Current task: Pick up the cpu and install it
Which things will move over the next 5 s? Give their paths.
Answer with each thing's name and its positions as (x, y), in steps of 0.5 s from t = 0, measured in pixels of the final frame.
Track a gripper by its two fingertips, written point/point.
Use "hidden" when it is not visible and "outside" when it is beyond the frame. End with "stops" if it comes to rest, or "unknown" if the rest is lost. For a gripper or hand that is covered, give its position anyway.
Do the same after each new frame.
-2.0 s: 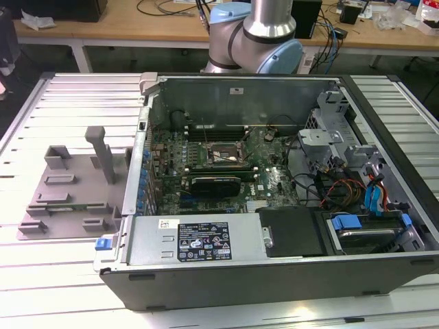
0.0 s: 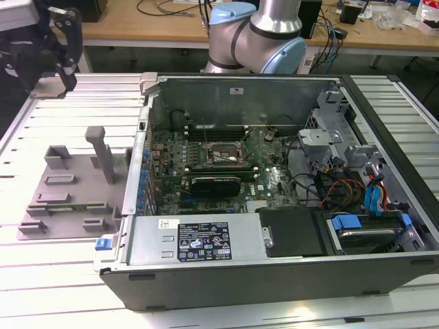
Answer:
square silver CPU: (49, 88) (64, 88) (80, 88) (94, 88) (102, 88) (109, 88) (115, 88) (123, 88) (130, 87) (136, 87) (141, 87)
gripper: (73, 94)/(42, 95) (92, 93)/(61, 95) (105, 93)/(73, 94) (116, 93)/(84, 94) (123, 93)/(92, 94) (131, 93)/(100, 94) (135, 93)/(104, 94) (143, 93)/(112, 94) (150, 93)/(119, 94) (154, 93)/(124, 94) (160, 93)/(130, 94)

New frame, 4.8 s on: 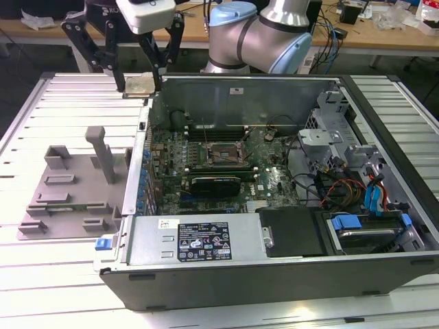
square silver CPU: (139, 87) (145, 87) (154, 87) (168, 87) (182, 87) (196, 87) (205, 88) (206, 93) (207, 99) (208, 106) (209, 112)
gripper: (158, 93)/(127, 94) (163, 93)/(133, 94) (174, 93)/(144, 94) (187, 93)/(157, 94) (199, 92)/(169, 94) (218, 92)/(189, 93) (220, 92)/(190, 93) (221, 99)/(192, 101) (222, 105)/(194, 106) (222, 112)/(195, 113) (223, 116)/(196, 118)

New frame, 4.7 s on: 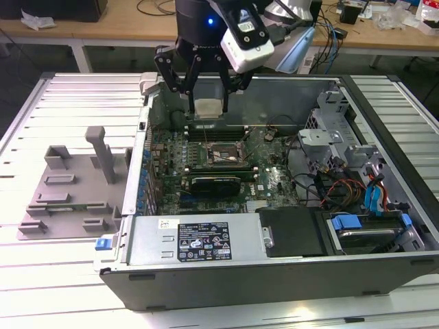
square silver CPU: (209, 109) (209, 114) (210, 119) (211, 123) (213, 127) (215, 130) (217, 134) (221, 136) (225, 136) (224, 132) (223, 129)
gripper: (223, 113)/(195, 114) (223, 119)/(196, 120) (223, 122)/(197, 123) (224, 126)/(198, 127) (224, 131)/(199, 132) (224, 135)/(199, 137) (231, 138)/(206, 139) (237, 139)/(212, 140) (238, 139)/(214, 140) (236, 132)/(213, 133) (235, 129)/(212, 130)

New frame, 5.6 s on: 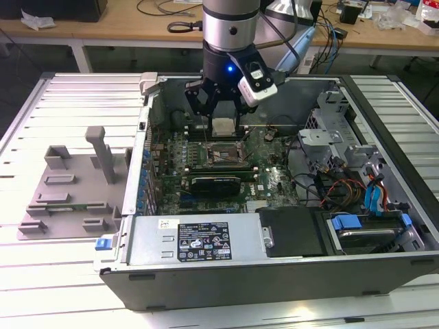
gripper: (234, 128)/(212, 129) (234, 129)/(212, 130) (234, 129)/(212, 130) (234, 129)/(212, 130) (235, 130)/(213, 129) (236, 132)/(214, 128) (236, 134)/(215, 128) (235, 136)/(216, 127) (235, 137)/(217, 127) stops

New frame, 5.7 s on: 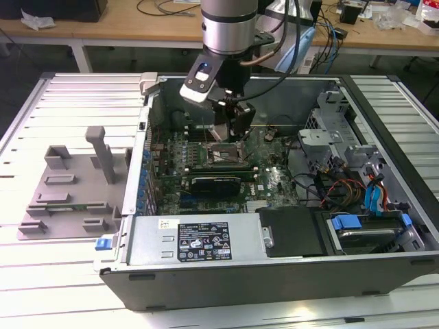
square silver CPU: (222, 132) (222, 133) (222, 134) (222, 135) (223, 138) (223, 139) (224, 140) (224, 140) (225, 142) (224, 145) (224, 147)
gripper: (232, 142)/(221, 128) (230, 143)/(222, 128) (229, 144)/(224, 129) (228, 147)/(225, 132) (228, 149)/(224, 134) (228, 149)/(225, 134) (230, 150)/(227, 135) (229, 150)/(226, 136) (229, 151)/(226, 137) (229, 155)/(226, 141) (228, 156)/(225, 142)

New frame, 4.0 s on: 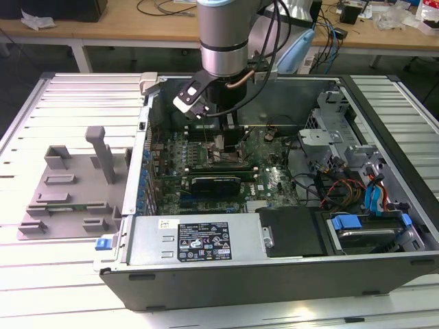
square silver CPU: (225, 142) (224, 145) (224, 147) (224, 149) stops
gripper: (229, 151)/(226, 137) (229, 155)/(226, 141) (228, 156)/(225, 142) (228, 159)/(225, 145) stops

